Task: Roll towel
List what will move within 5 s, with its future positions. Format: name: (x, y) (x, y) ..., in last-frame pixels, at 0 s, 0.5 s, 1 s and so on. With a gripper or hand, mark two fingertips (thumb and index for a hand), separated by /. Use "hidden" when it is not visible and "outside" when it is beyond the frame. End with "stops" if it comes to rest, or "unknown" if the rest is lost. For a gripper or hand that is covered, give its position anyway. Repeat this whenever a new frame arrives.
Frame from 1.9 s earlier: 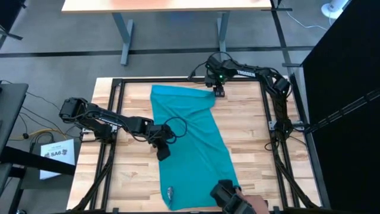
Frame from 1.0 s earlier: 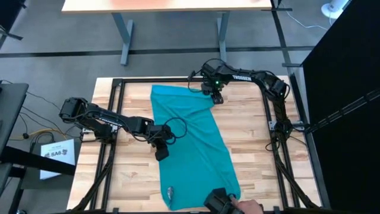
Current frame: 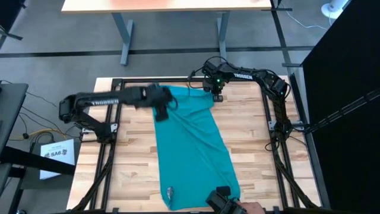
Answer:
hand on the left: outside (135, 212)/(129, 203) (139, 207)/(134, 196) (141, 203)/(137, 191) stops
robot's left gripper: (165, 99)/(166, 105) (154, 83)/(155, 90) (157, 89)/(156, 94) (157, 88)/(156, 93) (157, 90)/(155, 95) (158, 89)/(158, 89) stops

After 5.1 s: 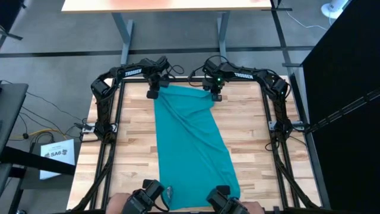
teal towel: (192, 149) (192, 149) (192, 149) (192, 149) (192, 148) (191, 146) (195, 127) (196, 125) (197, 128) (199, 137) (200, 144)
hand on the left: (142, 202)/(139, 191) (142, 201)/(139, 190) (142, 201)/(139, 189) (141, 202)/(138, 191) (139, 202)/(135, 191) (134, 200)/(130, 188) (119, 194)/(116, 182) (123, 200)/(120, 188) outside outside outside
hand on the right: (232, 210)/(236, 200) (232, 210)/(236, 200) (232, 210)/(236, 200) (232, 210)/(236, 200) (232, 209)/(236, 199) (235, 204)/(239, 193) (263, 191)/(267, 180) (263, 194)/(267, 182) outside outside outside
robot's left gripper: (158, 90)/(157, 90) (157, 87)/(157, 89) (158, 86)/(157, 89) (157, 88)/(156, 91) (155, 90)/(155, 90) (156, 79)/(156, 79) (151, 67)/(151, 67) (154, 67)/(154, 67) (155, 74)/(155, 74) (158, 87)/(158, 87) (161, 107)/(161, 107)
robot's right gripper: (212, 93)/(212, 93) (212, 93)/(212, 93) (212, 93)/(212, 93) (211, 93)/(211, 93) (211, 92)/(211, 92) (208, 78)/(208, 78) (221, 51)/(221, 51) (221, 54)/(221, 54) (224, 57)/(224, 57) (230, 77)/(230, 77) (238, 103)/(238, 103)

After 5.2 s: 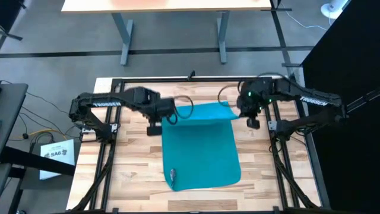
teal towel: (200, 146) (200, 148) (200, 149) (201, 151) (202, 155) (203, 158) (204, 162) (204, 164) stops
robot's left gripper: (160, 117)/(160, 117) (164, 140)/(164, 140) (163, 158)/(163, 158) (165, 168)/(165, 168) (167, 175)/(167, 175) (163, 182)/(163, 182) (165, 192)/(165, 192) (166, 193)/(166, 193) (162, 189)/(160, 195) (168, 157)/(167, 163) (178, 129)/(178, 134)
robot's right gripper: (239, 117)/(239, 117) (239, 140)/(239, 140) (240, 156)/(240, 156) (244, 166)/(244, 166) (244, 171)/(244, 171) (247, 180)/(247, 180) (247, 187)/(247, 187) (248, 194)/(248, 194) (251, 198)/(249, 193) (235, 169)/(234, 164) (227, 140)/(228, 136)

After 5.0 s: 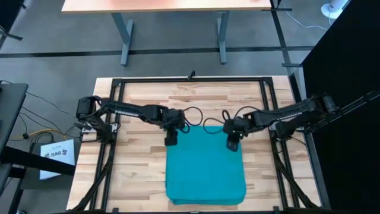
robot's left gripper: (178, 129)/(178, 134) (171, 143)/(171, 148) (168, 169)/(167, 174) (163, 188)/(162, 194) (171, 197)/(170, 203) (175, 195)/(174, 201) (175, 200)/(174, 207) (175, 195)/(174, 204) (174, 196)/(174, 203) (174, 197)/(174, 201) (174, 199)/(174, 199)
robot's right gripper: (227, 140)/(228, 136) (229, 151)/(229, 147) (235, 172)/(233, 167) (236, 195)/(234, 186) (239, 205)/(237, 196) (235, 207)/(233, 198) (232, 210)/(231, 200) (233, 211)/(231, 199) (234, 212)/(233, 200) (235, 210)/(234, 203) (237, 208)/(237, 208)

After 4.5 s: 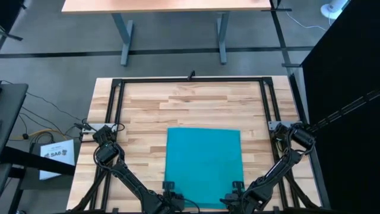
robot's left gripper: (174, 197)/(174, 201) (174, 199)/(174, 199) (172, 200)/(172, 201) (171, 201)/(171, 201) (171, 192)/(171, 192) (171, 197)/(171, 197) (167, 205)/(167, 205) (168, 197)/(168, 197) (165, 188)/(165, 188) (165, 186)/(165, 186) (169, 174)/(169, 174)
robot's right gripper: (235, 210)/(234, 203) (237, 208)/(237, 208) (240, 212)/(240, 212) (244, 208)/(244, 208) (241, 197)/(241, 197) (241, 206)/(241, 206) (242, 211)/(242, 211) (240, 204)/(240, 204) (239, 191)/(239, 191) (239, 188)/(239, 188) (238, 182)/(238, 182)

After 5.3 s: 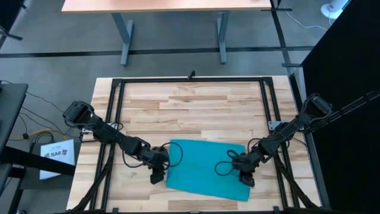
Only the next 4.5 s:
robot's left gripper: (164, 170)/(165, 174) (173, 166)/(174, 172) (177, 163)/(176, 169) (179, 168)/(178, 171) (180, 166)/(180, 170) (181, 165)/(180, 171) (176, 171)/(176, 171) (176, 172)/(176, 173) (168, 166)/(169, 172) (177, 173)/(177, 180)
robot's right gripper: (239, 182)/(239, 178) (234, 182)/(233, 177) (232, 187)/(232, 182) (232, 186)/(232, 181) (232, 186)/(232, 182) (232, 186)/(232, 181) (232, 186)/(232, 181) (233, 186)/(233, 181) (233, 185)/(232, 179) (232, 188)/(231, 183)

